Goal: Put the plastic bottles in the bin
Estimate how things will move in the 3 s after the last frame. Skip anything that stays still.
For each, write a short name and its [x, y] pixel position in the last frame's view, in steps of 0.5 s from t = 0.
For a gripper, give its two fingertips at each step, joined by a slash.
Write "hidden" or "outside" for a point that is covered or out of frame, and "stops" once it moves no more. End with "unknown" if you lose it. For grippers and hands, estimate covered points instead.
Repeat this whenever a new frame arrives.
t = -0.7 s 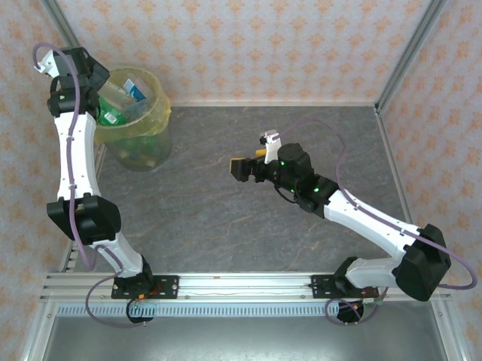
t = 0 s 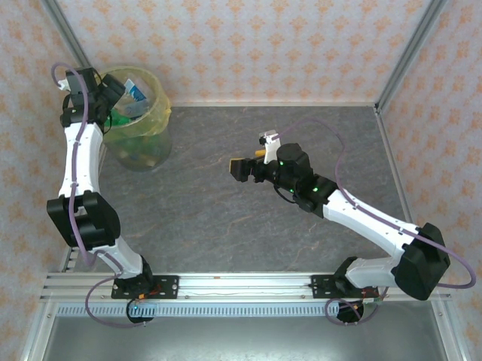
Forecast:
robot's left gripper: [96, 106]/[112, 86] [93, 93]/[113, 69] [139, 141]/[164, 127] [125, 188]/[151, 174] [120, 181]/[145, 168] [129, 173]/[155, 164] [129, 172]/[155, 163]
robot's right gripper: [232, 161]/[255, 154] [236, 157]/[260, 152] [263, 140]/[291, 142] [306, 157]/[334, 163] [328, 171]/[355, 179] [327, 166]/[353, 172] [327, 164]/[352, 170]

